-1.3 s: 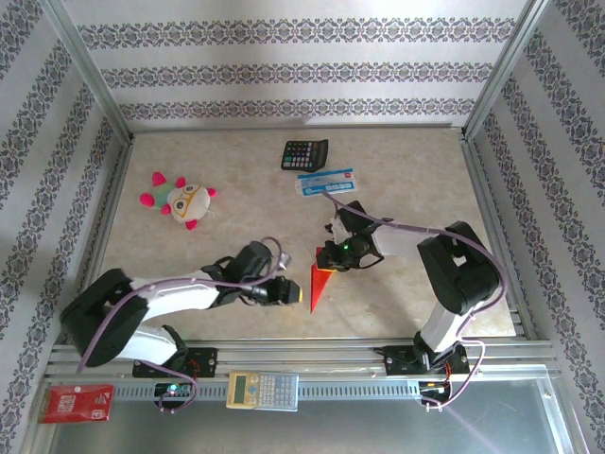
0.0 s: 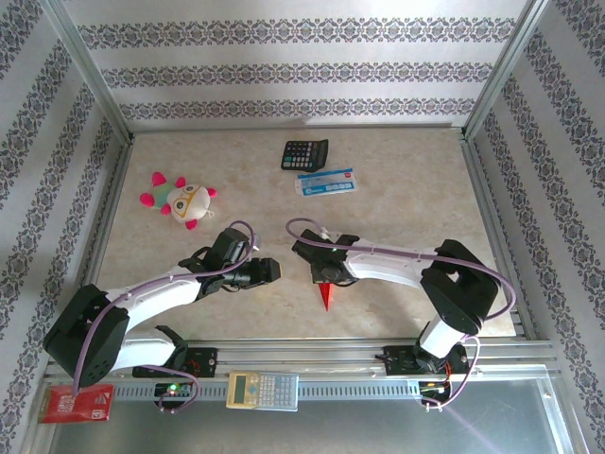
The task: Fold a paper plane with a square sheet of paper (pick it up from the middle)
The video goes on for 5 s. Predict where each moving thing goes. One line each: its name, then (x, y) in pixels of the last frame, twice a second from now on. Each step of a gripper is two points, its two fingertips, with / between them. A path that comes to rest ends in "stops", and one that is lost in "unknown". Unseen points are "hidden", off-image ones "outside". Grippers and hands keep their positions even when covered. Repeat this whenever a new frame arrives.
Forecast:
red paper plane: (322, 274) (312, 272) (301, 270) (302, 270) (302, 269) (302, 268) (302, 266) stops
robot's left gripper: (267, 277)/(280, 274) (255, 278)/(269, 270) (271, 274)/(284, 266) (280, 274)/(289, 270) (279, 268)/(290, 262) (285, 269)/(294, 266) (290, 268)/(291, 267) (290, 268)/(291, 268) (276, 256)/(291, 253) (296, 258)/(309, 259) (300, 254)/(314, 255)
robot's right gripper: (329, 271)/(331, 271) (303, 261)/(303, 261) (307, 272)/(307, 272) (308, 273)/(308, 273) (308, 273)/(309, 273) (309, 273)/(309, 273) (316, 272)/(316, 272) (317, 272)/(318, 272) (315, 267)/(321, 270) (341, 262)/(347, 265) (352, 261)/(358, 265)

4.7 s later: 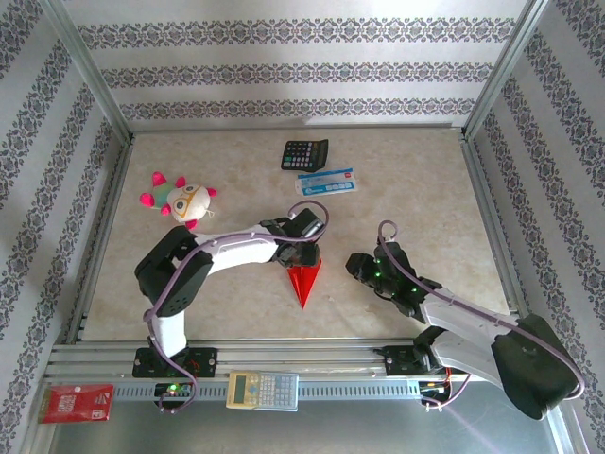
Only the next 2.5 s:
red paper plane: (303, 267) (302, 260) (301, 250) (300, 240) stops
robot's left gripper: (299, 258)/(312, 259) (300, 251)/(316, 253) (298, 230)/(319, 233) (287, 210)/(311, 213) (179, 215)/(214, 211) (160, 229)/(193, 223)
robot's right gripper: (349, 261)/(355, 265) (353, 261)/(359, 265) (353, 262)/(359, 266) (357, 235)/(372, 240) (398, 217)/(433, 221) (401, 208)/(435, 212)

